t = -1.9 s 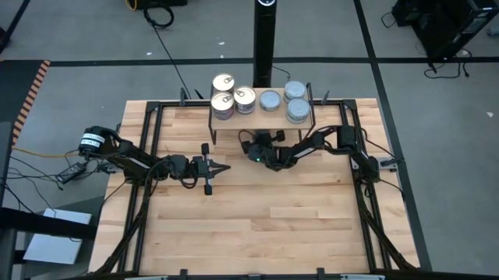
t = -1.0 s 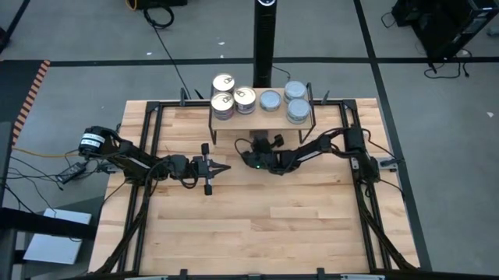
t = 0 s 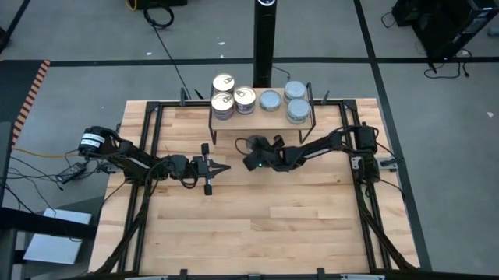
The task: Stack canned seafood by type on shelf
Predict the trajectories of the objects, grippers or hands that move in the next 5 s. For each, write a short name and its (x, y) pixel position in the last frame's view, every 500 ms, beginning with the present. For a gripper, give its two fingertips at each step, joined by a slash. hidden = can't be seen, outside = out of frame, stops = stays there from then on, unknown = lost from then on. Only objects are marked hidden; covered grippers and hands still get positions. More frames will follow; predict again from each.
blue tuna can: (255, 145) (249, 171) (253, 187) (254, 188) (253, 187) (253, 187) (252, 184) (250, 183) stops
robot's left gripper: (230, 167)/(230, 168) (230, 168)/(230, 168) (239, 170)/(239, 171) (243, 170)/(243, 170) (249, 177)/(249, 177) stops
robot's right gripper: (256, 146)/(256, 146) (250, 175)/(250, 175) (255, 193)/(255, 192) (266, 201)/(266, 201) (262, 193)/(262, 193) (262, 192)/(262, 191) (261, 187)/(261, 187) (254, 186)/(254, 185) (249, 182)/(249, 181) stops

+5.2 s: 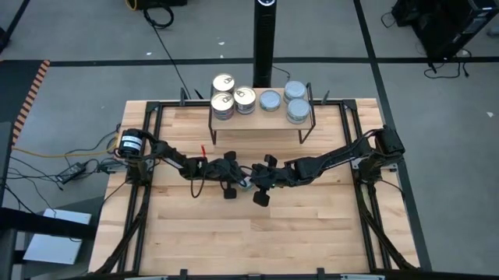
blue tuna can: (248, 182) (246, 180) (249, 179) (250, 179) (251, 179) (252, 179) (251, 179) (251, 179) (254, 166) (257, 149) (261, 132)
robot's right gripper: (250, 181)/(251, 180) (248, 184)/(249, 179) (252, 186)/(253, 174) (255, 185)/(254, 170) (256, 184)/(255, 172) (257, 186)/(256, 173) (257, 186)/(256, 173) (257, 184)/(257, 172) (257, 182)/(257, 174) (261, 182)/(261, 174) (262, 151)/(263, 143)

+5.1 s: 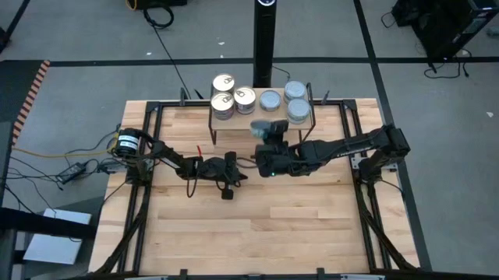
blue tuna can: (261, 129) (267, 110) (268, 101) (268, 99) stops
robot's right gripper: (264, 140)/(265, 132) (274, 109)/(275, 102) (274, 105)/(275, 98) (269, 108)/(270, 98) (270, 109)/(272, 96) (271, 110)/(273, 96) (270, 108)/(271, 97) (267, 110)/(267, 109) (255, 130)/(255, 130) (257, 142)/(257, 142) (279, 150)/(279, 150)

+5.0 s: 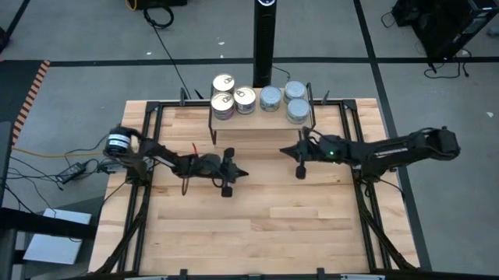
robot's left gripper: (249, 174)/(249, 174) (233, 163)/(233, 163) (215, 153)/(215, 153) (210, 152)/(210, 153) (202, 146)/(203, 147) (193, 138)/(193, 139) stops
robot's right gripper: (279, 150)/(279, 150) (288, 156)/(288, 156) (298, 153)/(298, 153) (308, 150)/(308, 150) (312, 151)/(312, 151) (312, 145)/(312, 145) (313, 143)/(313, 143) (317, 133)/(317, 133) stops

